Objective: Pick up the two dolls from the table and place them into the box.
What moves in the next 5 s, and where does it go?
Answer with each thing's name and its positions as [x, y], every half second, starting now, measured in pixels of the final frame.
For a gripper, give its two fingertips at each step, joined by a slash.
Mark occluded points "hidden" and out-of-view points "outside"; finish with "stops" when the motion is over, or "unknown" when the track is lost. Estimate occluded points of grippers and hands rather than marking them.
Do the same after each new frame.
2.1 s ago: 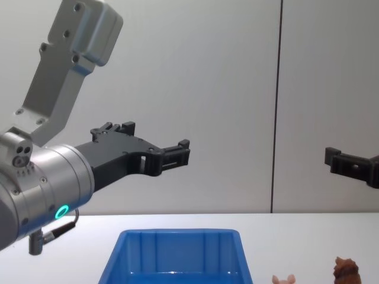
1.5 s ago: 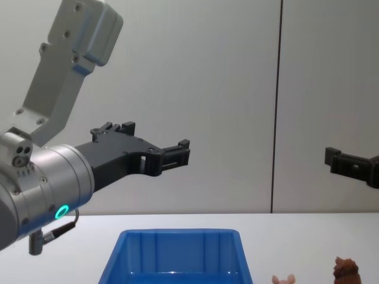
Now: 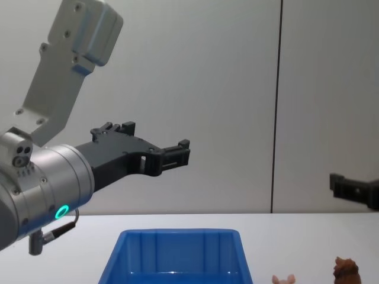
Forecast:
brown lion figurine: [349, 282] [349, 282] [349, 282] [349, 282] [349, 282] [344, 262] [340, 242] [298, 232] [245, 224] [198, 248] [162, 283]
right gripper: [335, 182]/[378, 169] [343, 226]/[378, 211] [345, 253]/[378, 237] outside outside outside [335, 264]/[356, 256] [294, 257]/[315, 250] [243, 249]/[263, 241] [202, 256]/[232, 239] [180, 268]/[227, 240]

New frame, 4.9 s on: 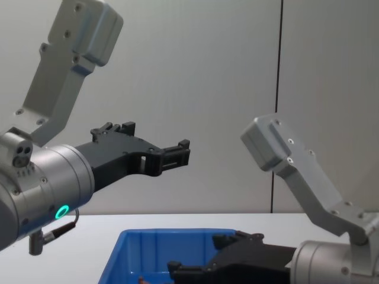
pink pig figurine: hidden hidden hidden [285, 283] [285, 283] [285, 283] [285, 283] [283, 266] [272, 231] [231, 226] [206, 282]
right gripper: [174, 270]/[219, 241] [207, 263]/[256, 235] [259, 260]/[314, 238] [289, 280]/[346, 269] [288, 283]/[343, 283] outside outside outside [260, 251]/[283, 243] [220, 237]/[246, 228] [192, 251]/[234, 237]

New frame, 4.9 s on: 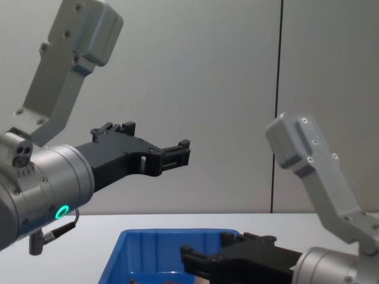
left gripper: [130, 128]/[185, 149] [130, 128]/[185, 149] [126, 130]/[181, 152] [118, 137]/[173, 158] [110, 143]/[164, 164] [67, 173]/[123, 189] [21, 209]/[79, 221] [0, 251]/[53, 260] [0, 272]/[49, 275] [0, 283]/[45, 283] outside
right gripper: [187, 253]/[226, 239] [214, 242]/[263, 226] [240, 235]/[296, 220] [267, 235]/[325, 221] [293, 235]/[354, 223] [296, 235]/[356, 224] stops

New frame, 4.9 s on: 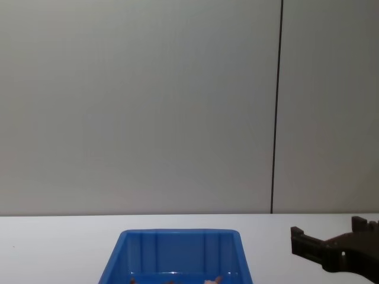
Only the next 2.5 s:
round blue toy: hidden hidden [57, 245] [101, 216] hidden hidden
left gripper: outside outside [47, 234]/[66, 239] [89, 204]/[108, 208] [131, 194]/[155, 203] [162, 190]/[194, 204]

